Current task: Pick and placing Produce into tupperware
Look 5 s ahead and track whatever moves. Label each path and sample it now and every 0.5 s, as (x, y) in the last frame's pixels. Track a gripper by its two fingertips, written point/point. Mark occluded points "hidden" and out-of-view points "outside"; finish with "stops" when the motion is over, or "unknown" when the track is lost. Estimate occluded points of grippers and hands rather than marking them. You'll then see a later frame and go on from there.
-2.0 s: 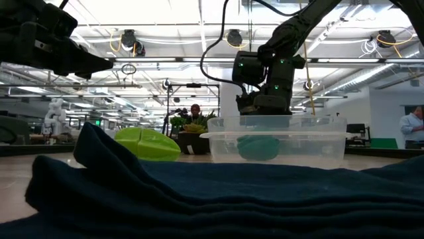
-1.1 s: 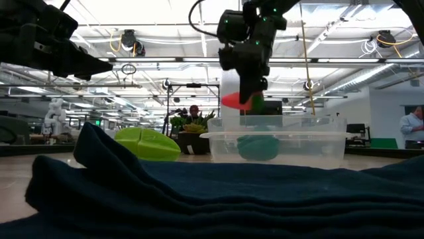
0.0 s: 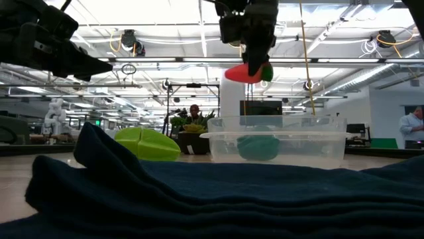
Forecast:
orange toy carrot: (249, 73) (248, 60) (266, 88) (269, 97) (272, 106) (276, 115) (271, 125) (270, 131) (271, 131) (277, 132) (282, 133)
robot's right gripper: (256, 72)/(255, 79) (260, 61)/(257, 70) (280, 89)/(274, 99) (288, 91)/(278, 102) (298, 118)/(288, 126) (293, 116)/(281, 124) (290, 120)/(279, 127) (288, 131)/(278, 138) (292, 129)/(279, 138) (296, 130)/(283, 139) (304, 132)/(291, 140)

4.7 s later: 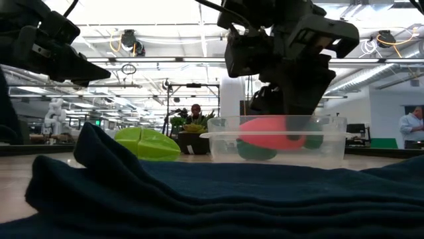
orange toy carrot: (281, 133) (283, 133) (283, 133) (282, 133) (282, 140) (282, 148) stops
robot's right gripper: (302, 132)/(288, 140) (302, 132)/(289, 140) (301, 131)/(289, 140) (301, 131)/(289, 140) (299, 129)/(284, 140) (297, 118)/(283, 131) (266, 83)/(261, 89) (241, 25)/(241, 25) (277, 33)/(277, 33) (305, 58)/(305, 58) (311, 52)/(311, 52)

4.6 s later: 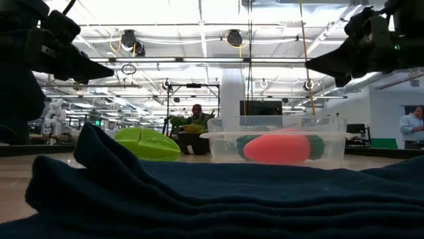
robot's left gripper: (114, 74)/(113, 74) (113, 77)/(112, 76) (112, 77)/(111, 76) (127, 47)/(127, 46) (137, 49)/(136, 48) (145, 56)/(143, 55) (147, 51)/(133, 34) (155, 90)/(131, 67) (145, 124)/(122, 104) (151, 144)/(131, 133) (151, 168)/(127, 169)
robot's right gripper: (306, 58)/(306, 58) (312, 51)/(312, 51) (312, 57)/(312, 57) (312, 55)/(312, 55) (312, 55)/(312, 55) (312, 55)/(312, 55) (312, 54)/(312, 54) (312, 54)/(312, 54) (312, 54)/(312, 54) (312, 55)/(312, 55) (311, 58)/(311, 58)

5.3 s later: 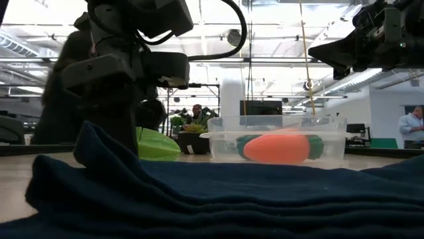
light green toy starfruit: (146, 145) (148, 145) (147, 141) (148, 125) (151, 112) (161, 88) (181, 76) (210, 54) (242, 56) (250, 83) (252, 91)
robot's left gripper: (159, 166)/(139, 169) (160, 165)/(146, 169) (150, 161)/(135, 164) (157, 139)/(143, 139) (160, 135)/(145, 136) (168, 98)/(158, 94) (191, 89)/(186, 83) (217, 70)/(214, 61) (247, 71)/(245, 62) (258, 102)/(254, 91) (258, 112)/(254, 103)

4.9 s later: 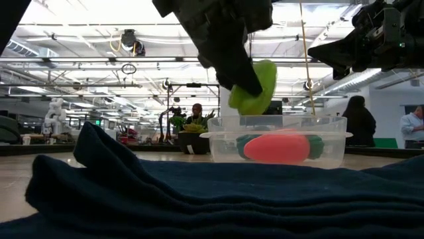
orange toy carrot: (284, 148) (284, 148) (284, 148) (284, 148) (277, 148) (273, 148) stops
light green toy starfruit: (253, 88) (250, 102) (246, 112) (244, 124) (244, 137) (244, 143) stops
clear plastic container: (277, 141) (277, 141) (277, 141) (277, 141) (271, 141) (268, 141) stops
dark green toy pepper: (258, 146) (258, 146) (264, 146) (270, 146) hidden hidden hidden hidden hidden hidden hidden
robot's left gripper: (260, 105)/(256, 95) (257, 117)/(253, 110) (253, 125)/(248, 118) (250, 142)/(243, 139) (251, 153)/(245, 153) (250, 154)/(242, 153) (248, 141)/(238, 141) (233, 60)/(226, 53) (211, 74)/(211, 74) (197, 118)/(197, 118) (196, 126)/(196, 126)
robot's right gripper: (311, 58)/(311, 58) (311, 59)/(311, 59) (311, 59)/(311, 59) (311, 59)/(311, 59) (311, 60)/(311, 60) (311, 61)/(311, 61) (311, 61)/(311, 61) (311, 62)/(311, 62) (313, 60)/(313, 60) (322, 82)/(322, 82) (349, 101)/(349, 101)

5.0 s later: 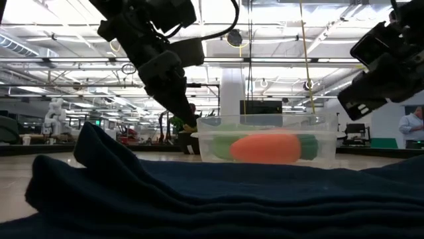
orange toy carrot: (273, 148) (277, 148) (281, 148) (286, 148) (293, 149) (299, 149) stops
clear plastic container: (268, 141) (271, 141) (274, 141) (278, 141) (282, 142) stops
robot's left gripper: (196, 126)/(196, 126) (200, 133)/(200, 133) (200, 129)/(200, 129) (206, 134)/(206, 134) (209, 129)/(209, 129) (203, 85)/(201, 84) (184, 32)/(184, 32) (141, 11)/(141, 11) (133, 31)/(133, 31) (122, 33)/(122, 33) (107, 39)/(107, 39)
robot's right gripper: (349, 101)/(349, 101) (345, 113)/(345, 113) (333, 118)/(333, 118) (325, 120)/(325, 120) (324, 119)/(324, 119) (317, 115)/(317, 115) (312, 87)/(312, 87) (313, 70)/(313, 70) (314, 60)/(314, 60) (319, 58)/(319, 58) (322, 59)/(322, 59)

